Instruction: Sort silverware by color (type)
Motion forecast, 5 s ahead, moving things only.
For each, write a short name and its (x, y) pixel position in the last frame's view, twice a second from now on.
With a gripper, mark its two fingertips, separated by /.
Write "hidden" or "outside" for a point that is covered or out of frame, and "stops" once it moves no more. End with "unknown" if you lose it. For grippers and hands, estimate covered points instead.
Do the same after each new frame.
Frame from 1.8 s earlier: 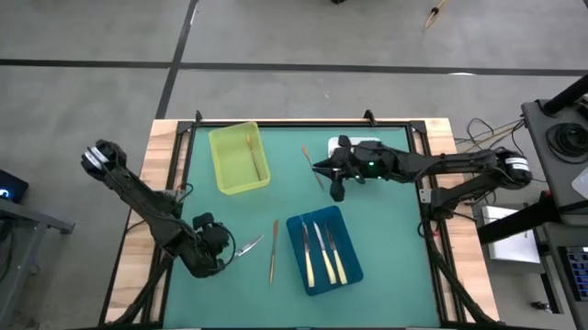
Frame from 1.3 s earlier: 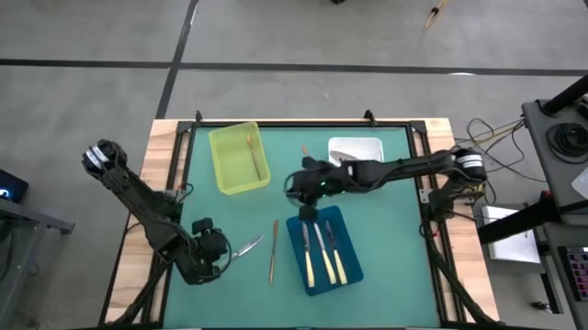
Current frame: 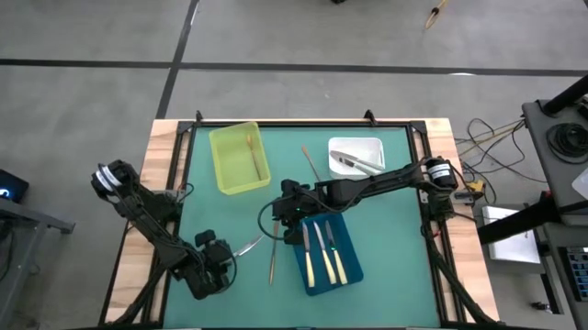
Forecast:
knife with pale green handle: (237, 254) (237, 255) (238, 256) (238, 256) (240, 255) (242, 255) (243, 255) (245, 255) (248, 254) stops
robot's right gripper: (273, 219)/(273, 216) (276, 226)/(276, 223) (277, 232)/(277, 230) (266, 234)/(266, 232) (252, 242)/(251, 239) (252, 237)/(252, 234) (258, 236)/(258, 234) (254, 235)/(254, 233) (264, 248)/(263, 245) (259, 251)/(257, 240) (262, 255)/(260, 244)

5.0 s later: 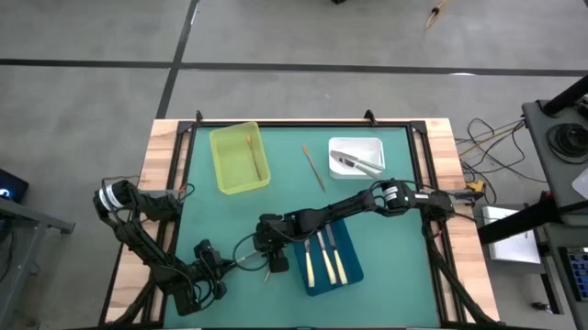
knife with pale green handle: (251, 254) (251, 254) (250, 253) (250, 246) (257, 234) (284, 208) (320, 188) (329, 184) (326, 197) (321, 208) (316, 212)
robot's left gripper: (233, 262)/(234, 263) (234, 264)/(234, 264) (230, 264)/(233, 270) (225, 257)/(229, 265) (223, 254)/(230, 268) (226, 251)/(232, 268) (232, 232)/(239, 250) (250, 199)/(255, 217) (281, 215)/(278, 235) (299, 199)/(295, 217) (303, 205)/(296, 221)
robot's right gripper: (262, 255)/(260, 244) (261, 250)/(260, 249) (256, 246)/(256, 246) (259, 238)/(259, 237) (264, 227)/(264, 227) (281, 203)/(281, 203) (314, 188)/(314, 187) (330, 183)/(330, 182) (335, 203)/(334, 203) (327, 210)/(327, 210) (324, 211)/(324, 211)

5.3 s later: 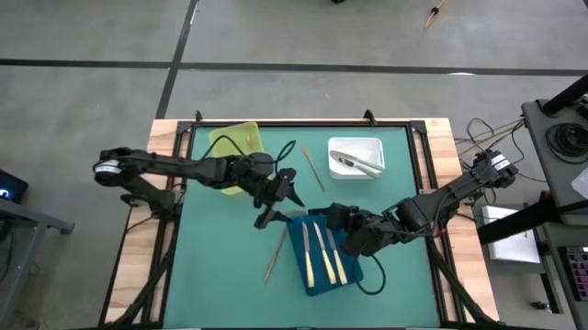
knife with pale green handle: (315, 212) (314, 213) (314, 214) (313, 215) (313, 215) (313, 216) (314, 217) (315, 214) (313, 191) (315, 170) (320, 168)
robot's left gripper: (303, 207)/(295, 222) (310, 216)/(302, 229) (309, 217)/(308, 219) (311, 215)/(310, 217) (313, 216)/(313, 217) (312, 218)/(312, 219) (311, 222)/(310, 223) (311, 219)/(311, 219) (306, 192)/(306, 192) (314, 171)/(314, 172) (319, 170)/(319, 171)
robot's right gripper: (324, 211)/(324, 211) (323, 211)/(323, 211) (324, 211)/(323, 211) (324, 210)/(323, 210) (323, 211)/(320, 211) (322, 209)/(320, 209) (326, 198)/(324, 197) (341, 177)/(341, 174) (360, 149)/(363, 144) (334, 179)/(335, 176) (334, 179)/(337, 168)

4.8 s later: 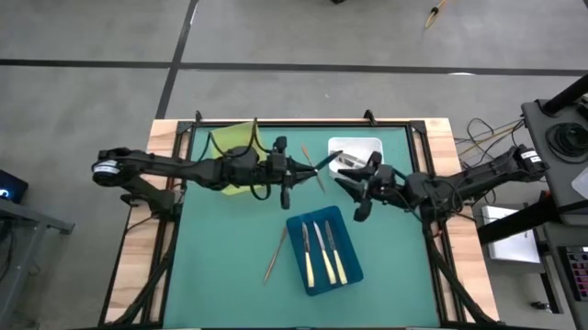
knife with pale green handle: (319, 167) (323, 169) (324, 171) (324, 171) (323, 170) (328, 165) (338, 159) (350, 155) (359, 155) (364, 155) (366, 156)
robot's left gripper: (316, 171)/(316, 172) (323, 171)/(323, 172) (324, 173)/(324, 174) (324, 173)/(324, 175) (324, 172)/(324, 175) (322, 166)/(324, 179) (312, 159)/(314, 176) (287, 146)/(292, 162) (258, 135)/(264, 150) (248, 133)/(255, 148) (248, 133)/(256, 148)
robot's right gripper: (335, 179)/(337, 172) (325, 177)/(329, 164) (323, 168)/(326, 162) (322, 167)/(322, 166) (322, 166)/(323, 166) (324, 164)/(324, 163) (332, 146)/(333, 145) (341, 136)/(341, 136) (355, 142)/(356, 141) (369, 154)/(369, 154) (368, 154)/(368, 154)

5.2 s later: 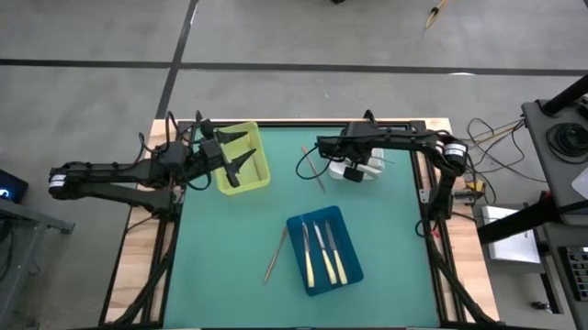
robot's left gripper: (248, 133)/(256, 148) (248, 133)/(256, 148) (249, 133)/(256, 148) (249, 134)/(256, 149) (252, 145)/(259, 158) (265, 174)/(270, 185) (277, 204)/(281, 213) (277, 223)/(284, 234) (279, 242)/(286, 255) stops
robot's right gripper: (365, 154)/(365, 154) (358, 155)/(359, 155) (353, 153)/(353, 152) (351, 153)/(353, 149) (348, 152)/(350, 148) (340, 159)/(342, 155) (342, 167)/(344, 163) (345, 163)/(347, 158) (346, 162)/(347, 157) stops

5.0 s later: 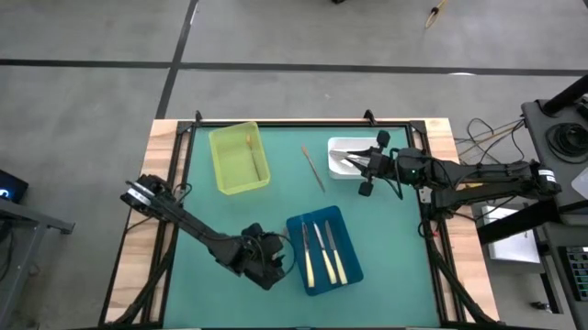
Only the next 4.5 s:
slim copper-brown knife: (276, 255) (276, 255) (276, 255) (276, 255) (275, 255) (271, 254) (268, 251) (263, 247) stops
robot's left gripper: (277, 243)/(283, 255) (278, 242)/(284, 254) (278, 239)/(285, 251) (279, 241)/(286, 252) (277, 244)/(280, 248) (271, 248)/(272, 248) (269, 246)/(269, 246) (266, 241)/(266, 241) (253, 242)/(253, 242) (255, 247)/(258, 251)

